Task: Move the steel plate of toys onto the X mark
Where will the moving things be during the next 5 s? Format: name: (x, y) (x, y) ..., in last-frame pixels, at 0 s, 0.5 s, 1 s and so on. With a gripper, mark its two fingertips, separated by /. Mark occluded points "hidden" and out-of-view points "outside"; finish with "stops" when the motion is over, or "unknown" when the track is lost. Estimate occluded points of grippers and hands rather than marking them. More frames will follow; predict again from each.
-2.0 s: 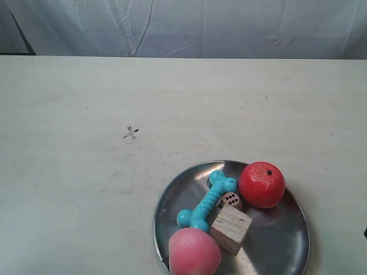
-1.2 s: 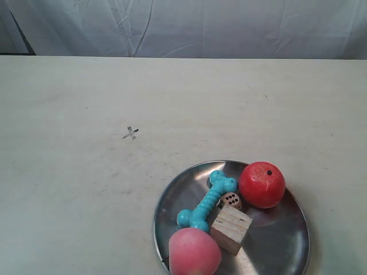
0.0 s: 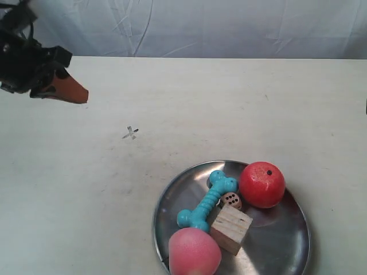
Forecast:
robot's left gripper: (86, 103)/(86, 103) (138, 152)/(138, 152) (140, 172)/(156, 170) (159, 183)/(175, 183) (161, 184)/(177, 187) (160, 186)/(177, 189) (170, 193)/(187, 198) stops
robot's right gripper: outside (323, 226)/(343, 235) (310, 242)/(341, 258) (302, 251)/(330, 271) (300, 253)/(327, 274) (301, 248)/(326, 270) (298, 267)/outside (292, 258)/outside (294, 256)/outside (292, 252)/outside (290, 259)/outside

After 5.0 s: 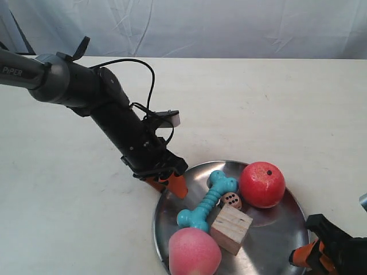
robot's left gripper: (170, 194)/(187, 198) (170, 194)/(187, 198) (170, 194)/(187, 198) (169, 196)/(186, 200) (169, 196)/(186, 201) (169, 196)/(186, 201) (169, 196)/(186, 201) (169, 196)/(186, 201) (168, 198)/(185, 203) (173, 205)/(188, 209) (174, 205)/(180, 206)
robot's right gripper: (290, 259)/outside (292, 258)/outside (292, 255)/outside (290, 263)/outside (288, 254)/outside (285, 254)/outside (285, 256)/outside (284, 252)/outside (286, 251)/outside (288, 254)/outside (296, 266)/(302, 272)

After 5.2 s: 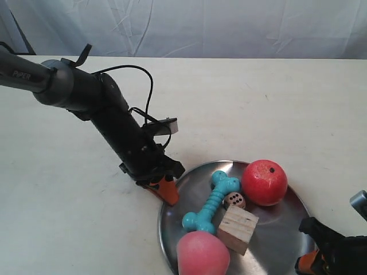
round steel plate of toys: (237, 230) (235, 229) (221, 226) (216, 227) (212, 215) (195, 191) (178, 167) (161, 148) (151, 139) (148, 136) (143, 147)
robot's left gripper: (175, 205)/(178, 205) (174, 205)/(177, 205) (157, 206)/(160, 207) (147, 209)/(151, 210) (142, 199)/(147, 202) (131, 180)/(137, 183) (119, 155)/(125, 158) (96, 145)/(103, 149) (91, 135)/(98, 138) (92, 131)/(99, 133) (80, 129)/(93, 133)
robot's right gripper: (297, 266)/(300, 270) (295, 264)/(298, 267) (283, 258)/(284, 260) (280, 259)/(282, 260) (277, 243)/(278, 245) (264, 209)/(265, 210) (241, 180)/(242, 181) (220, 157)/(221, 158) (206, 145)/(207, 146) (201, 141)/(202, 142) (196, 140)/(210, 147)

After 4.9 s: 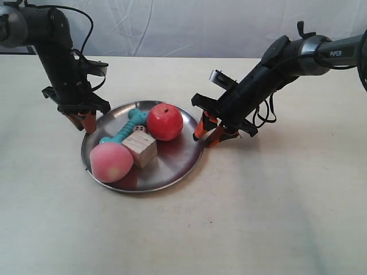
robot's left gripper: (84, 130)/(93, 133) (70, 118)/(88, 122) (72, 33)/(73, 33) (67, 69)/(68, 69) (64, 80)/(65, 80) (64, 80)/(64, 80) (63, 81)/(64, 81) (63, 81)/(63, 81) (14, 106)/(15, 106) outside outside
robot's right gripper: (196, 140)/(210, 146) (209, 122)/(223, 125) (245, 69)/(245, 69) (307, 96)/(307, 96) outside outside outside outside stops

